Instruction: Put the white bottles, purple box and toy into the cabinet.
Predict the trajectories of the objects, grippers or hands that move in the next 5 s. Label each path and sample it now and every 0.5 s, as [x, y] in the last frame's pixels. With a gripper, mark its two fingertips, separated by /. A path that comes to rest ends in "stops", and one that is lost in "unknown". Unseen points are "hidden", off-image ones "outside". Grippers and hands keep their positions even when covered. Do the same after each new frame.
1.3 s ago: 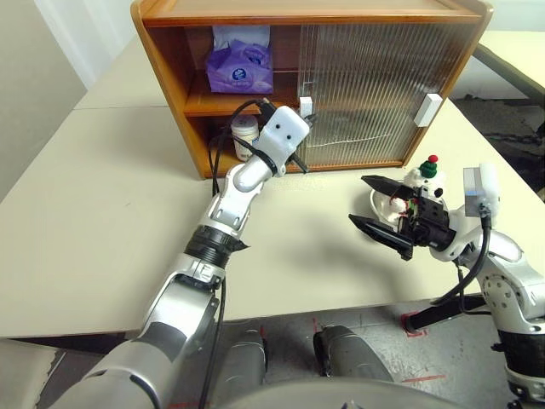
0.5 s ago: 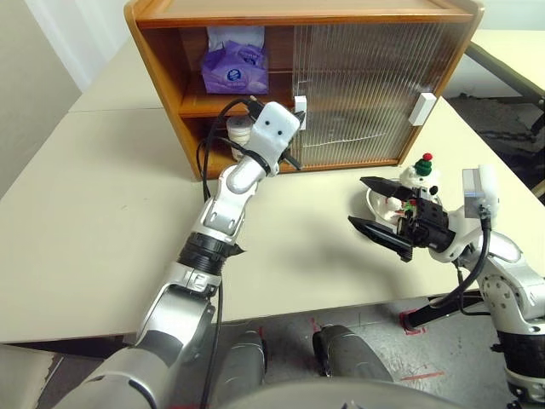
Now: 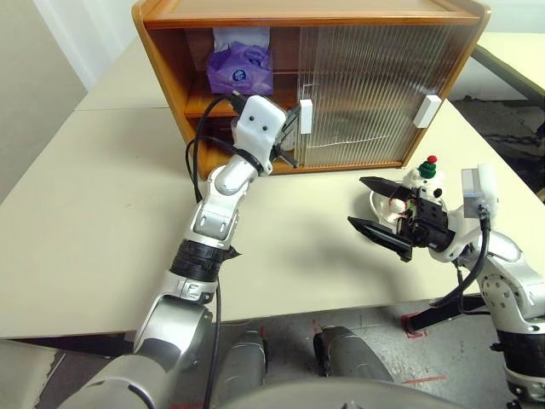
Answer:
ribbed glass sliding door: [366, 101] [366, 101] [366, 101] [366, 101] [360, 101] [363, 101] [365, 101] [365, 101] [357, 102] [335, 102] [314, 103]
left gripper: [297, 105]/[301, 107] [303, 106]/[308, 109] [309, 108]/[314, 110] [312, 108]/[316, 112] [305, 109]/[310, 113] [307, 105]/[312, 109] [314, 108]/[319, 110] [319, 115]/[323, 117] [306, 114]/[311, 116] [286, 115]/[291, 117] [267, 115]/[272, 118]
right gripper: [359, 178]/[347, 217] [359, 179]/[347, 218] [359, 179]/[347, 218] [359, 178]/[347, 217] [359, 180]/[347, 218] [359, 180]/[347, 218] [360, 179]/[348, 217] [368, 173]/[352, 210] [377, 165]/[358, 200] [374, 160]/[355, 196] [370, 155]/[351, 191]

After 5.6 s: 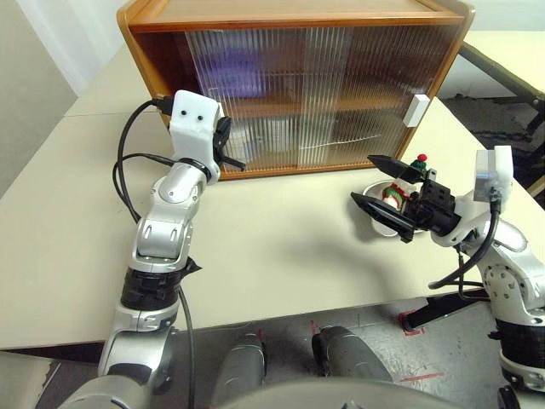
ribbed glass sliding door: [274, 103] [241, 103] [249, 102] stops
ribbed glass sliding door: [364, 101] [377, 101] [386, 101] [387, 101] [387, 101] [384, 101] [378, 101] [371, 101] [353, 100] [340, 100] [337, 100]
white plush toy with green hat: [407, 193] [416, 198] [424, 201] [426, 202] [426, 202] [426, 202] [426, 202] [426, 202] [422, 203] [418, 203] [417, 204]
stainless steel bowl: [402, 208] [410, 211] [417, 216] stops
left gripper: [227, 117]/[232, 119] [198, 124]/[203, 127] [209, 112]/[234, 122] [243, 155]/[269, 182] [250, 168]/[276, 200] [256, 172]/[280, 205] [261, 175]/[283, 211] [267, 177]/[287, 217] stops
right gripper: [367, 157]/[350, 193] [366, 153]/[348, 189] [380, 159]/[364, 191] [416, 151]/[416, 162] [460, 128]/[460, 134] [462, 117]/[461, 122] [448, 114]/[446, 118] [434, 111]/[431, 115] [414, 114]/[411, 118] [400, 116]/[397, 120] [396, 117]/[394, 121]

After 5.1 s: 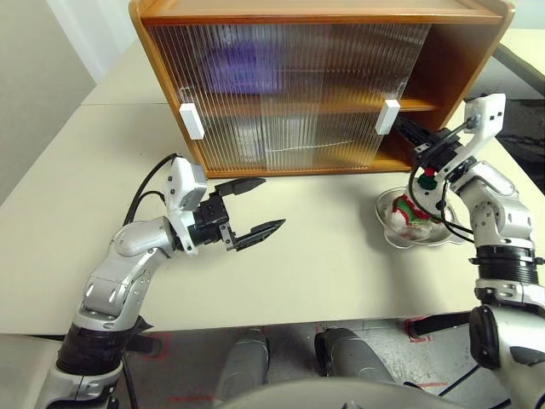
ribbed glass sliding door: [337, 100] [337, 100] [337, 100] [322, 100] [307, 100] [289, 100] [271, 101] [271, 101] [281, 101] [276, 101] [277, 101]
white plush toy with green hat: [417, 204] [425, 205] [425, 205] [425, 205] [425, 205] [424, 206] [423, 206] [423, 207] [435, 210] [430, 207] [431, 207]
left gripper: [266, 180]/[286, 220] [271, 181]/[290, 221] [272, 180]/[291, 220] [273, 171]/[294, 212] [273, 162]/[296, 205] [272, 159]/[295, 202] stops
right gripper: [397, 118]/[394, 122] [409, 119]/[406, 124] [402, 107]/[400, 111] [386, 104]/[385, 108] [370, 101]/[369, 105] [352, 102]/[351, 106] [334, 104]/[333, 107] [331, 102]/[330, 106] [445, 110]/[435, 127] [456, 159]/[448, 183] [449, 166]/[442, 182]

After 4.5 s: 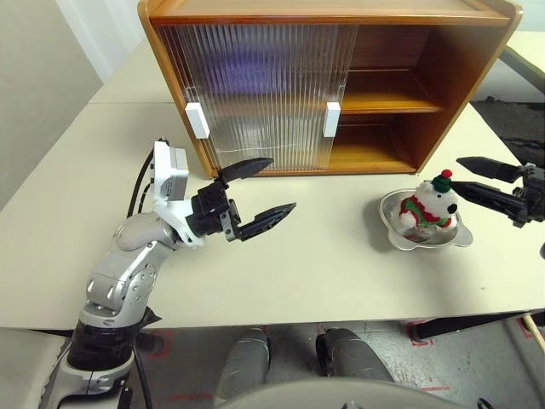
white plush toy with green hat: [430, 207] [431, 207] [431, 208] [432, 207] [436, 133] [422, 88] [417, 60] [405, 71] [391, 67] stops
left gripper: [274, 159]/[296, 203] [273, 157]/[296, 199] [273, 154]/[296, 196] [272, 150]/[295, 191] stops
right gripper: [456, 159]/[448, 183] [449, 166]/[442, 182] [442, 172]/[436, 182] [439, 176]/[434, 181] [460, 94]/[455, 100] [451, 43]/[445, 49] [455, 14]/[446, 20] [445, 32]/[437, 36] [414, 45]/[406, 49] [421, 61]/[406, 71] [427, 77]/[406, 93]

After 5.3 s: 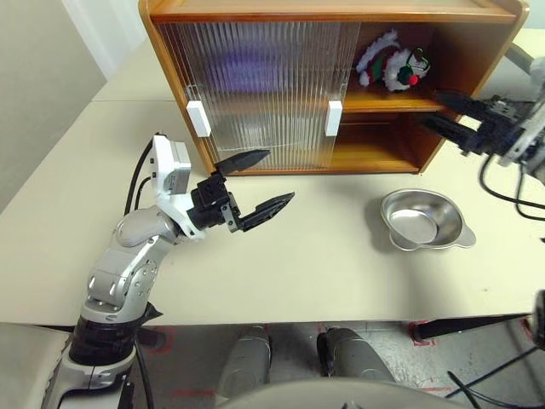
stainless steel bowl: [424, 220] [424, 220] [425, 220] [427, 221] [423, 219] [415, 201] [400, 170] [388, 150] [381, 140] [375, 133] [372, 134]
left gripper: [270, 151]/[295, 193] [269, 158]/[292, 201] [269, 162]/[290, 206] stops
right gripper: [433, 94]/[420, 121] [466, 167]/[457, 178] [479, 216]/[487, 223] [466, 229]/[483, 241] [460, 227]/[467, 235] [454, 203]/[456, 207] [438, 173]/[441, 178] [422, 157]/[424, 163] [409, 148]/[411, 154] [399, 143]/[400, 149] [394, 145]/[392, 151]

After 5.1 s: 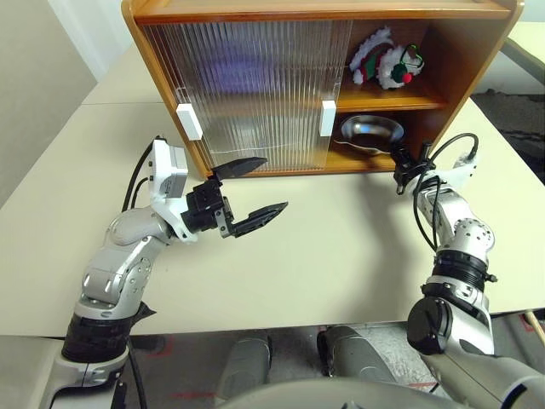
ribbed glass sliding door: [272, 100] [272, 100] [272, 100] [272, 100] [269, 99] [271, 99] [274, 99] [286, 98] [313, 97] [335, 97] [369, 97]
left gripper: [267, 158]/[288, 202] [268, 159]/[288, 203] [268, 159]/[288, 203] [266, 161]/[287, 204] [259, 162]/[281, 204] [249, 161]/[270, 203] [243, 160]/[264, 201] [242, 157]/[264, 198] [242, 156]/[264, 198] [245, 155]/[267, 196] [248, 157]/[269, 198]
right gripper: [393, 146]/[391, 152] [386, 140]/[383, 146] [387, 128]/[381, 158] [375, 161]/[376, 171] [339, 166]/[342, 172] [310, 139]/[312, 144] [301, 117]/[302, 121] [319, 106]/[321, 110] [350, 99]/[349, 104] [372, 100]/[370, 105] [405, 101]/[404, 107]

